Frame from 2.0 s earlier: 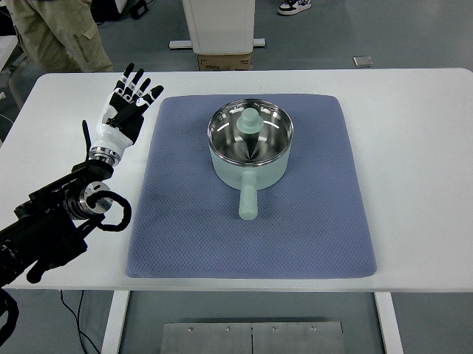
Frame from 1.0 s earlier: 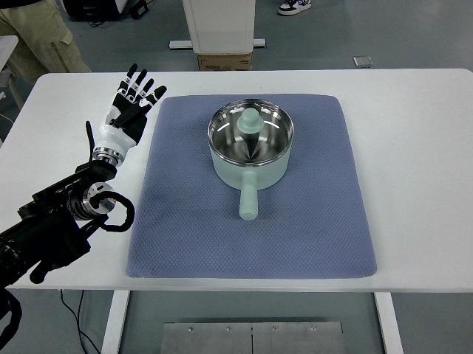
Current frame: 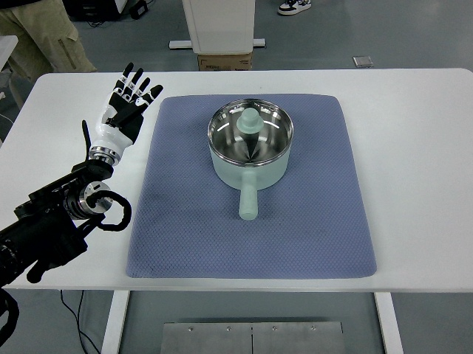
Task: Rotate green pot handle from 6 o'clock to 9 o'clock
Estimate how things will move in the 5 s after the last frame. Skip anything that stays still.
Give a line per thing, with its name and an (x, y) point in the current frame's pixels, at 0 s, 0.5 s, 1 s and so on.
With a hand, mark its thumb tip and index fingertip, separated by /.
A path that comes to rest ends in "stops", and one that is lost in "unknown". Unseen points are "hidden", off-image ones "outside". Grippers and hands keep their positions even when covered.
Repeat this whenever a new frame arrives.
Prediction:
black and white robot hand: (161, 87)/(132, 64) (158, 76)/(129, 49) (155, 65)/(127, 34) (171, 55)/(146, 10) (194, 55)/(171, 2) (215, 66)/(201, 0) (240, 83)/(236, 0) (257, 102)/(266, 4) (267, 133)/(294, 32) (279, 164)/(322, 61) (280, 210)/(340, 125)

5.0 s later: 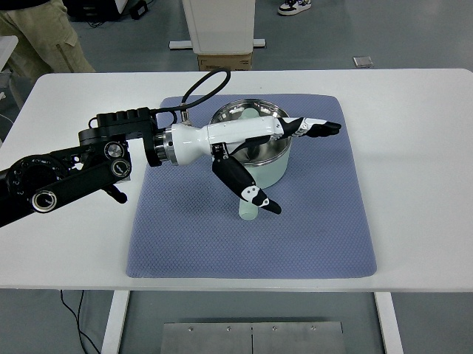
black and white robot hand: (280, 212)/(341, 127) (279, 229)/(348, 159) (272, 231)/(349, 173) (261, 240)/(340, 200) (251, 242)/(330, 211) (241, 243)/(320, 217) (233, 243)/(311, 223) (227, 244)/(305, 229) (219, 245)/(297, 233) (211, 244)/(287, 233) (199, 241)/(275, 233)

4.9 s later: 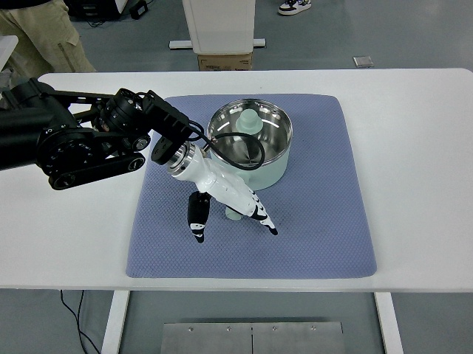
green pot with lid: (248, 149) (245, 148) (242, 148) (240, 146) (238, 145) (236, 143) stops
black and white robot hand: (201, 242)/(276, 234) (185, 234)/(258, 224) (168, 233)/(241, 221) (154, 222)/(226, 210) (143, 216)/(215, 203) (136, 204)/(206, 189) (129, 201)/(198, 185) (128, 197)/(196, 180) (133, 208)/(202, 193) (169, 224)/(239, 202) (222, 236)/(293, 198)

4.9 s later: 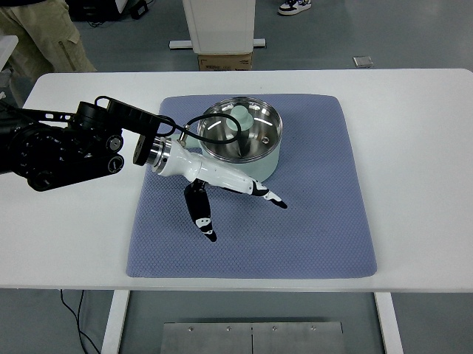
black and white robot hand: (214, 240)/(286, 207) (256, 214)/(324, 157) (273, 163)/(321, 86) (248, 88)/(262, 10) (215, 61)/(208, 2) (200, 66)/(182, 13) (185, 71)/(155, 24) (171, 79)/(139, 37) (167, 86)/(134, 48) (167, 93)/(135, 58) (168, 98)/(136, 66)

